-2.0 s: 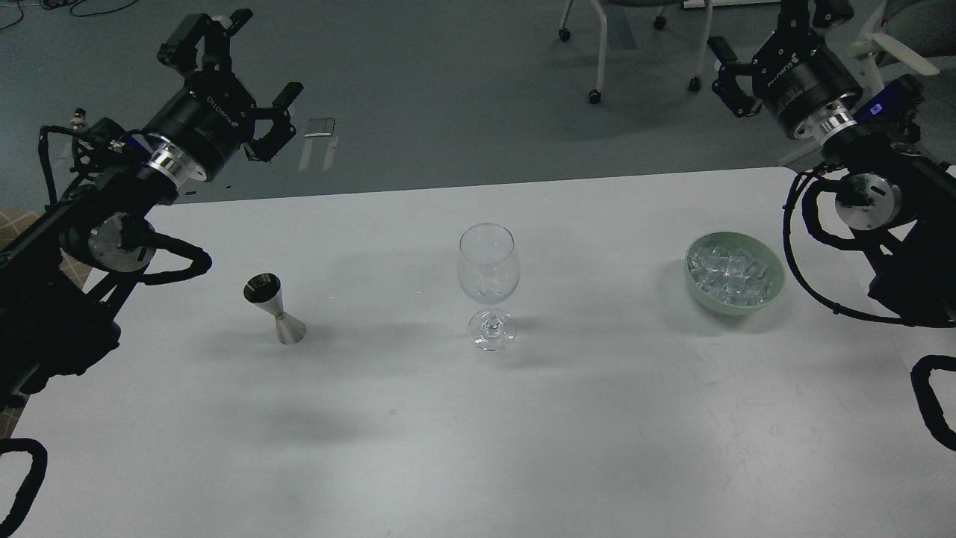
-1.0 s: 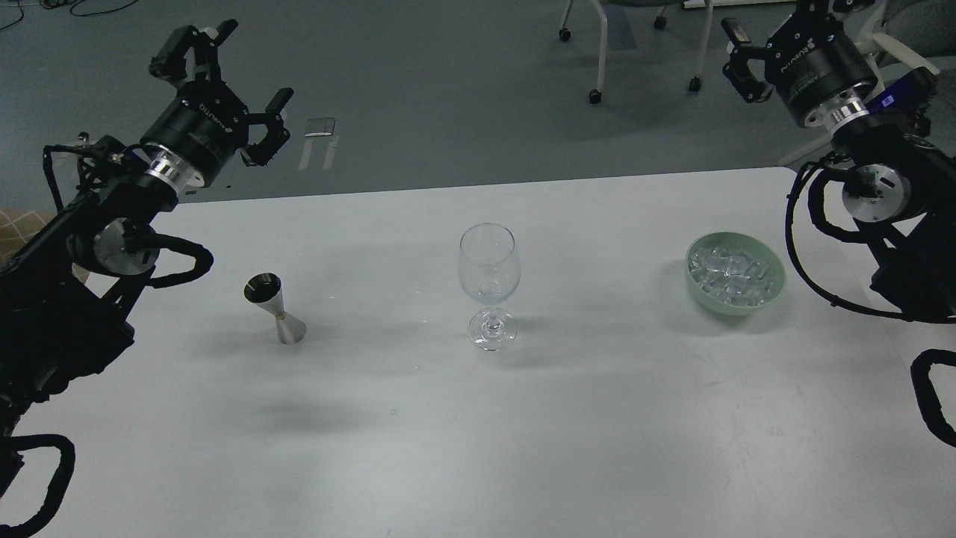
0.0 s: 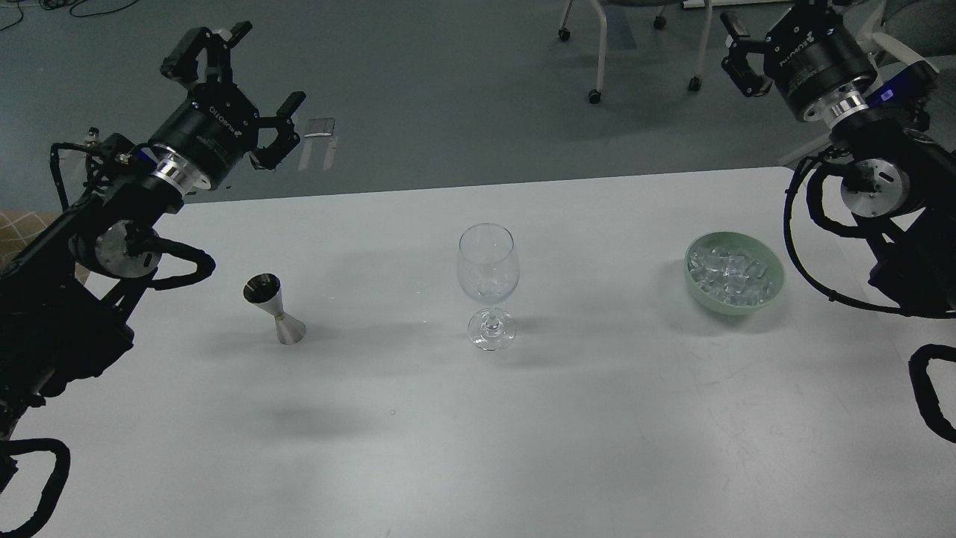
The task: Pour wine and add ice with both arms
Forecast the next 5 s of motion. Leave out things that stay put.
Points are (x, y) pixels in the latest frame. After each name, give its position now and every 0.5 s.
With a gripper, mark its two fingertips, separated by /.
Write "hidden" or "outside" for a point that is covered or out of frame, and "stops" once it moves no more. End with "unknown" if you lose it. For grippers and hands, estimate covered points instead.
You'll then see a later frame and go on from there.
robot's left gripper: (245, 26)/(297, 90) (256, 37)/(303, 102) (167, 24)/(230, 98) (113, 153)/(179, 216) (134, 260)/(198, 309) (208, 314)/(264, 354) (219, 299)/(274, 332) (232, 285)/(286, 316) (239, 285)/(285, 312) (246, 279)/(292, 305) (264, 280)/(295, 298)
robot's right gripper: outside/(728, 14) outside/(729, 13) outside/(732, 12) outside/(732, 14) outside/(732, 17) outside/(731, 22) outside/(730, 29) outside/(723, 38) stops

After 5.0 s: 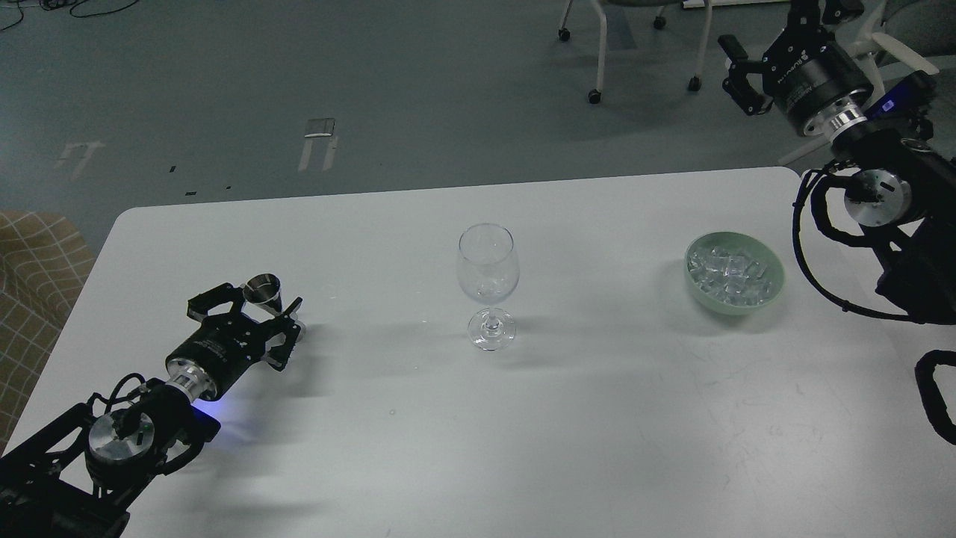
steel jigger: (276, 309) (281, 309) (282, 306) (287, 299) (297, 283) (303, 252) (321, 223) (350, 207) (380, 198) (402, 196) (413, 193)
robot's left gripper: (264, 280)/(295, 298) (278, 285)/(303, 299) (282, 283)/(299, 293) (290, 282)/(295, 285) (307, 267)/(309, 268) (315, 238)/(318, 240) (334, 214)/(336, 216) (368, 196)/(371, 199) (401, 185)/(404, 189) (429, 187)/(432, 192) (433, 184)/(435, 189)

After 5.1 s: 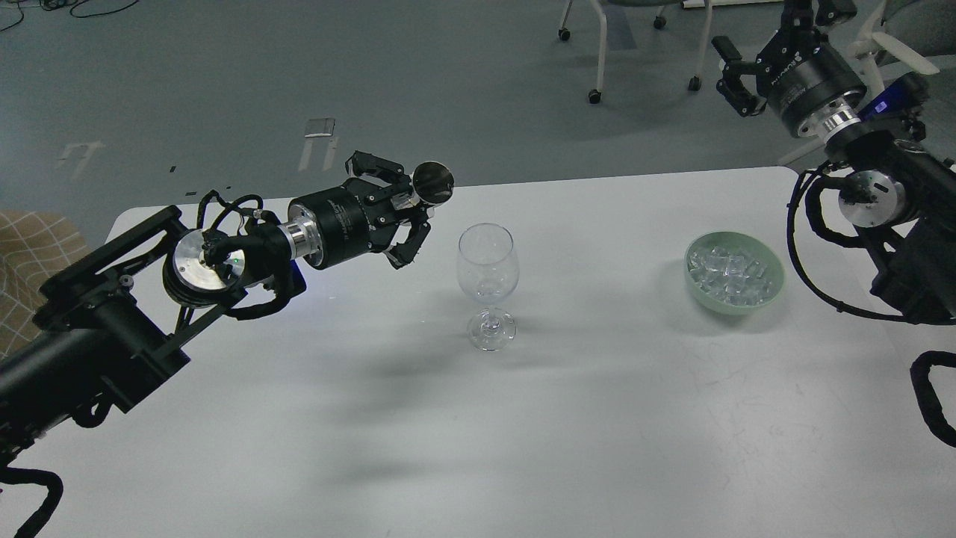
steel jigger: (415, 193) (426, 199) (427, 201) (429, 205) (430, 208) (432, 210) (432, 209) (433, 205) (434, 203) stops

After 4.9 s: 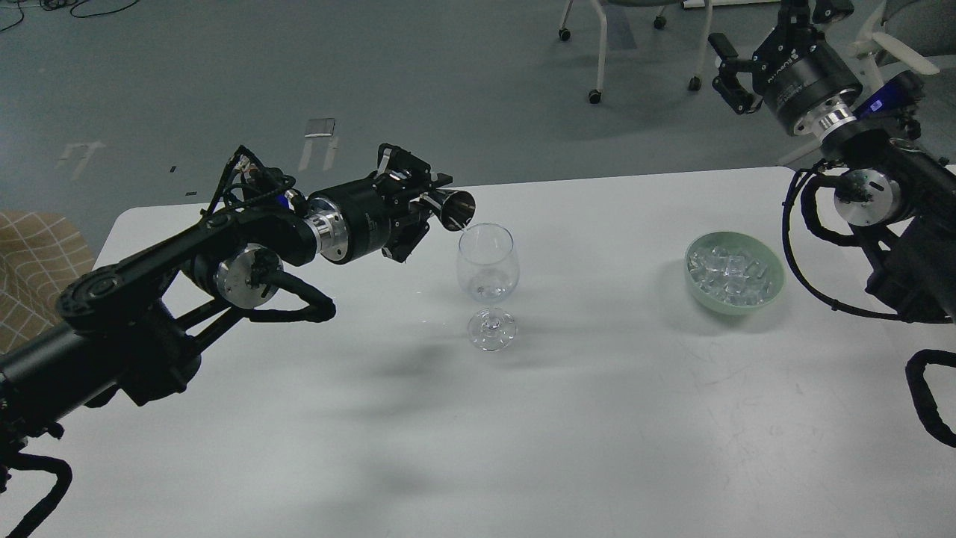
steel jigger: (439, 202) (450, 197) (450, 188) (448, 188) (447, 187) (404, 180) (319, 232) (307, 284) (301, 294) (286, 296) (281, 308)
robot's left gripper: (447, 183)/(447, 187) (454, 174)/(453, 178) (453, 161)/(452, 166) (459, 157)/(457, 161) (453, 168)/(450, 173) (416, 143)/(419, 149) (330, 222)/(334, 227) (315, 275)/(321, 281) (308, 283)/(316, 289) (286, 278)/(304, 289) (279, 287)/(304, 301)

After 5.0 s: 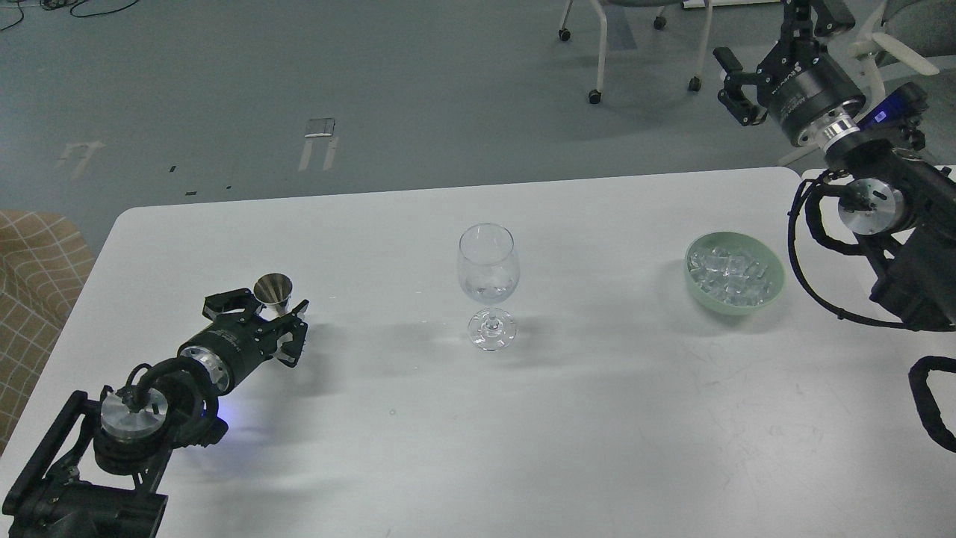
robot's left gripper: (279, 287)/(304, 301) (257, 285)/(309, 316) (230, 304)/(283, 334) (153, 292)/(214, 327) (94, 171)/(155, 227) (145, 97)/(194, 157) (164, 92)/(210, 153) (187, 84)/(233, 145) (192, 85)/(238, 146) (198, 90)/(243, 150) (199, 93)/(244, 153)
robot's right gripper: outside/(721, 50) outside/(720, 50) outside/(721, 49) outside/(722, 50) outside/(722, 41) outside/(680, 64) (710, 69)/(733, 107) (757, 172)/(805, 170) (733, 247)/(783, 228) (729, 265)/(768, 250) (712, 276)/(746, 262)

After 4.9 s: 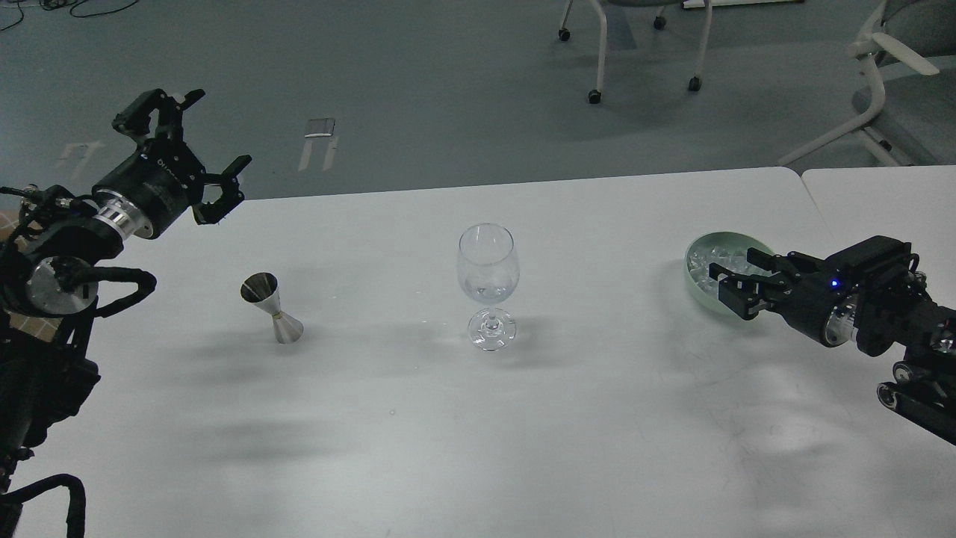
clear ice cube: (736, 262) (736, 262) (738, 254) (748, 170) (651, 154) (536, 195) (497, 215) (488, 217) (481, 218) (486, 276) (487, 288)
robot's left gripper: (199, 93)/(244, 153) (200, 93)/(245, 153) (200, 94)/(245, 154) (205, 92)/(250, 152) (212, 93)/(257, 153) stops
robot's right gripper: (713, 275)/(747, 262) (722, 270)/(745, 262) (733, 270)/(733, 270) (755, 187)/(755, 187) (647, 167)/(647, 167) (526, 208)/(526, 208) (495, 232)/(495, 232) (480, 233)/(481, 232) (475, 241)/(486, 226) (471, 247)/(492, 220) (474, 208)/(503, 173)

